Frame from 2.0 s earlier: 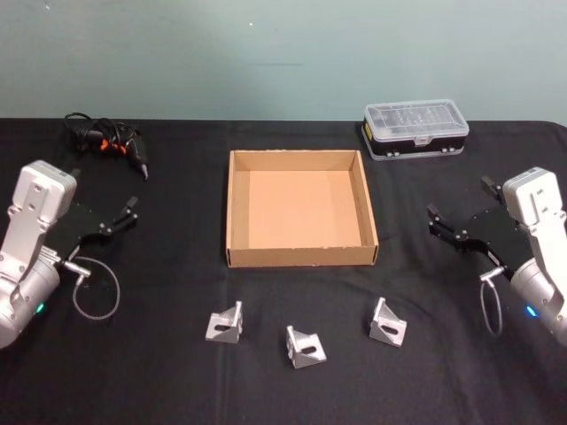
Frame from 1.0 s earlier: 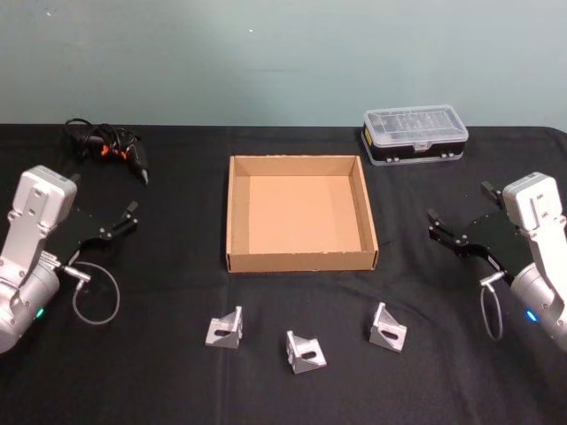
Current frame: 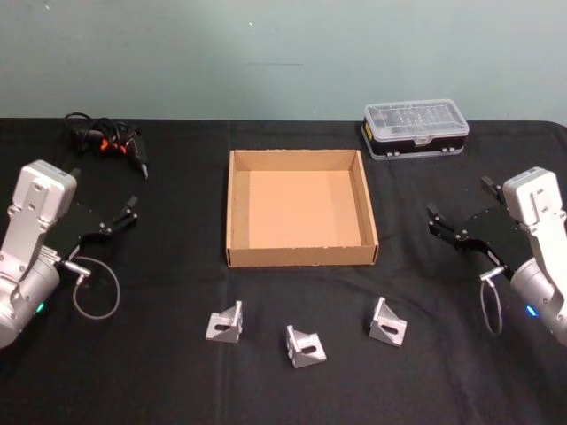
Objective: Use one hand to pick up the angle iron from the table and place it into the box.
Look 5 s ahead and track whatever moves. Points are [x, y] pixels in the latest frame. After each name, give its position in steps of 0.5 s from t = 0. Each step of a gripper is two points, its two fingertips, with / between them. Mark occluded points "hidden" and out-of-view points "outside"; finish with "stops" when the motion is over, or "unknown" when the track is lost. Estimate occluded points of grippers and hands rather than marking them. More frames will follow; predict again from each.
silver angle bracket: [387, 326] [387, 326] [387, 326] [387, 326] [387, 326] [387, 326] [387, 326] [387, 326] [387, 324] [388, 315] [390, 293]
robot's right gripper: [433, 211]/[484, 184] [439, 210]/[490, 185] [433, 224]/[478, 195] [413, 290]/[441, 242] [398, 340]/[419, 291] [388, 353]/[408, 304] [377, 349]/[397, 301] [369, 345]/[389, 299] [368, 335]/[386, 296] [373, 329]/[383, 308] [375, 304]/[386, 283]

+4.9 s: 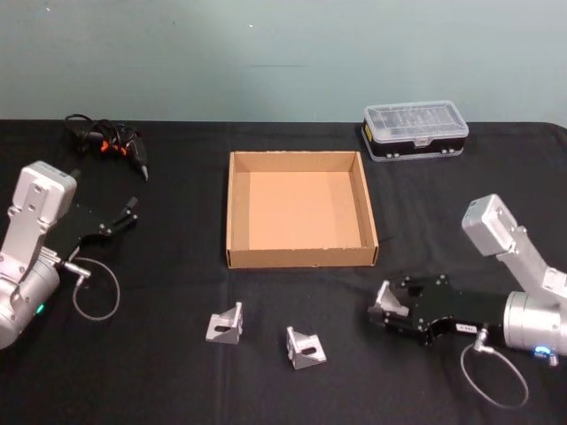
silver angle bracket: [390, 305] [389, 245] [348, 198] [339, 201] [330, 204] [331, 209] [334, 220] [336, 227] stops
robot's right gripper: [375, 314]/[385, 293] [372, 247]/[386, 227] [332, 200]/[347, 182] [316, 198]/[331, 183] [314, 210]/[329, 195] [317, 217]/[332, 202] [318, 220]/[335, 202] [316, 217]/[348, 186] [320, 204]/[355, 171] [330, 226]/[363, 182] [325, 313]/[339, 255]

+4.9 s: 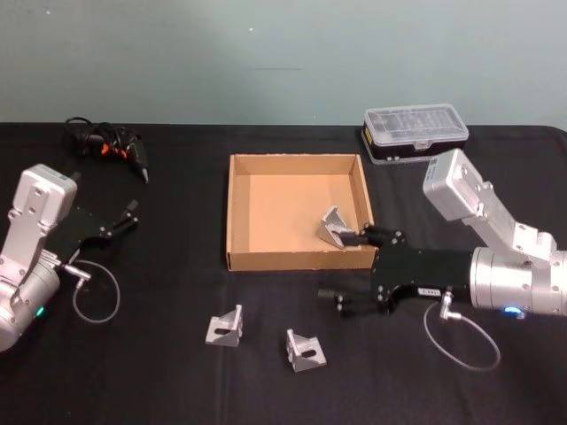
silver angle bracket: [304, 350] [304, 350] [304, 350] [304, 350] [304, 350] [304, 350] [304, 349] [303, 348] [309, 280] [301, 218] [283, 197]
robot's right gripper: [324, 296]/[343, 240] [332, 349]/[336, 287] [313, 381]/[313, 319] [304, 379]/[305, 319] [297, 372]/[298, 314] [291, 373]/[293, 315] [289, 363]/[290, 322] [290, 356]/[291, 329] [295, 296]/[301, 271] [288, 213]/[300, 192] [261, 202]/[275, 184]

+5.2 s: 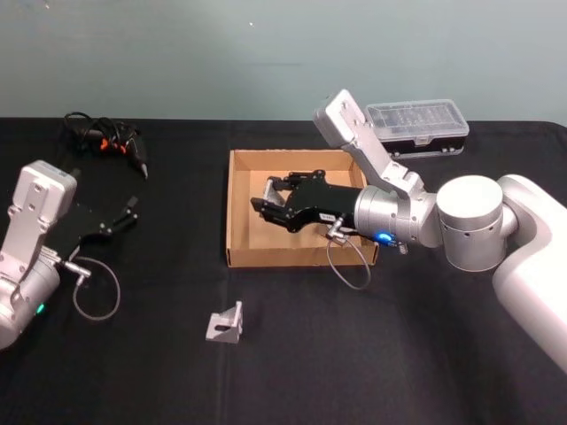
silver angle bracket: [276, 197] [273, 212] [275, 223] [272, 229] stops
robot's right gripper: [257, 204]/[271, 187] [255, 214]/[269, 198] [256, 220]/[271, 202] [252, 223]/[280, 188] [272, 209]/[305, 172] [296, 215]/[330, 174] [304, 249]/[335, 201] [274, 317]/[293, 264] [254, 342]/[271, 287] [247, 350]/[265, 297] [240, 348]/[258, 295]

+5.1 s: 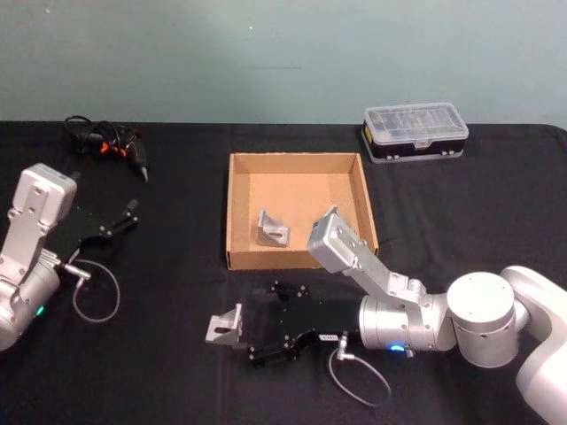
silver angle bracket: [226, 327] [226, 327] [226, 327] [226, 326] [226, 325] [243, 293] [284, 226] [320, 177] [308, 172] [297, 175] [297, 182]
robot's right gripper: [239, 347]/[257, 295] [227, 346]/[245, 294] [221, 348]/[238, 296] [218, 347]/[233, 300] [220, 337]/[229, 313] [230, 308]/[240, 283] [290, 220]/[306, 200] [312, 183]/[329, 167] [300, 176]/[316, 163] [286, 178]/[303, 165] [286, 188]/[302, 175]

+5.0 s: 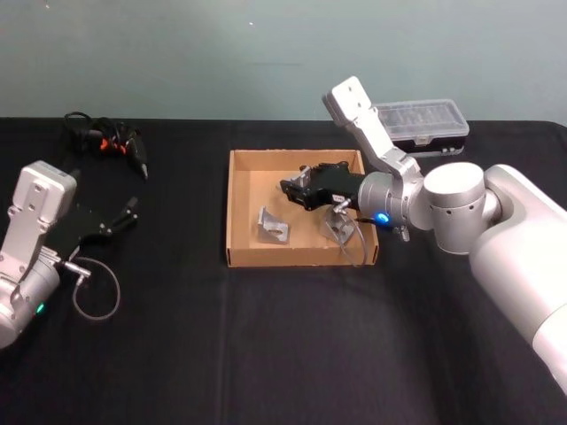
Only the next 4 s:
silver angle bracket: [297, 182] [298, 195] [294, 202] stops
robot's right gripper: [286, 188]/[302, 175] [287, 195]/[302, 183] [282, 200]/[306, 180] [286, 188]/[322, 158] [313, 166]/[354, 136] [355, 168]/[402, 140] [376, 187]/[424, 161] stops

